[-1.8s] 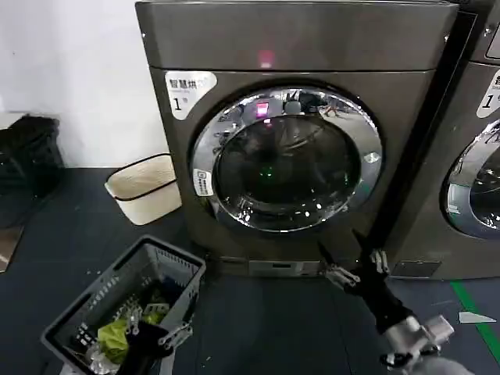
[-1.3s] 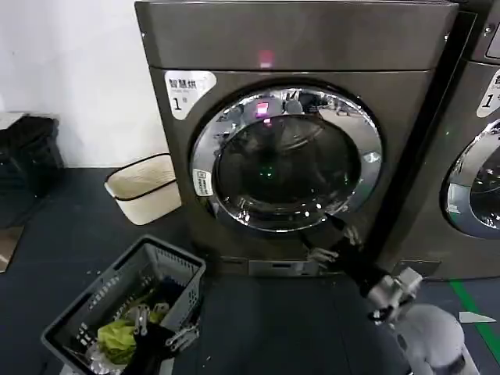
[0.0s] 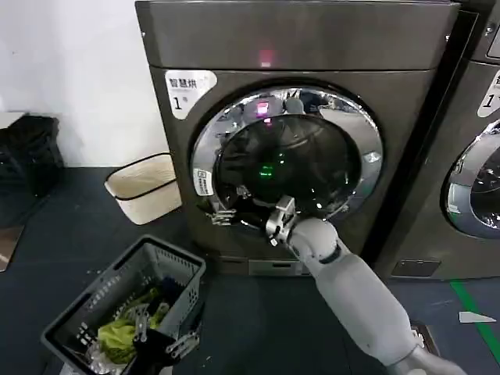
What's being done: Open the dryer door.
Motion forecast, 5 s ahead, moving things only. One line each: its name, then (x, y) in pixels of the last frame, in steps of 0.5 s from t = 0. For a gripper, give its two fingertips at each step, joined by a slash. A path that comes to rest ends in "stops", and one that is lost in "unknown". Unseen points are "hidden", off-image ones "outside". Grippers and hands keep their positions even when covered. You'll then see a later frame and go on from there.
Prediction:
round chrome-rimmed glass dryer door: (287, 159) (287, 159) (287, 159) (286, 168) (286, 177) (289, 189) (304, 208) (314, 219) (316, 220) (319, 222) (349, 228)
robot's left gripper: (170, 284)/(204, 296) (169, 284)/(203, 295) (169, 282)/(203, 293) (160, 275)/(193, 285) (148, 265)/(179, 274) (114, 246)/(145, 254) (126, 231)/(151, 240) (147, 215)/(165, 224) (210, 223)/(225, 241) (249, 240)/(263, 262) (286, 258)/(299, 284)
robot's right gripper: (200, 195)/(218, 177) (198, 193)/(216, 176) (195, 188)/(212, 170) (194, 212)/(207, 190) (200, 243)/(207, 214) (228, 285)/(226, 249) (264, 323)/(255, 279) (299, 324)/(291, 281) (351, 293)/(353, 258) (440, 244)/(460, 224) outside

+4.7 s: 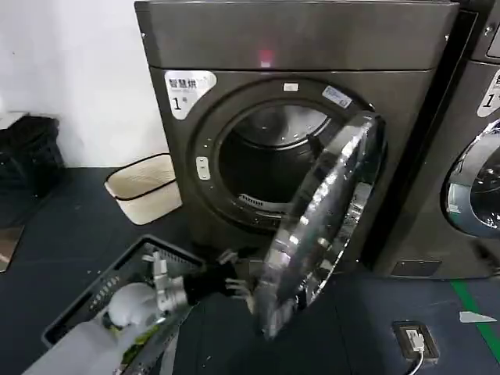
round chrome-rimmed glass dryer door: (321, 223) (367, 232) (414, 242) (442, 242) (458, 235) (464, 226) stops
robot's left gripper: (260, 246)/(273, 269) (306, 270)/(319, 298) (362, 289)/(377, 322) (405, 276)/(423, 311) (432, 253)/(456, 284) (427, 234)/(452, 261) (417, 221)/(443, 247) (379, 207)/(406, 233) (300, 216)/(322, 242) (222, 245)/(238, 274) (156, 281)/(164, 312)

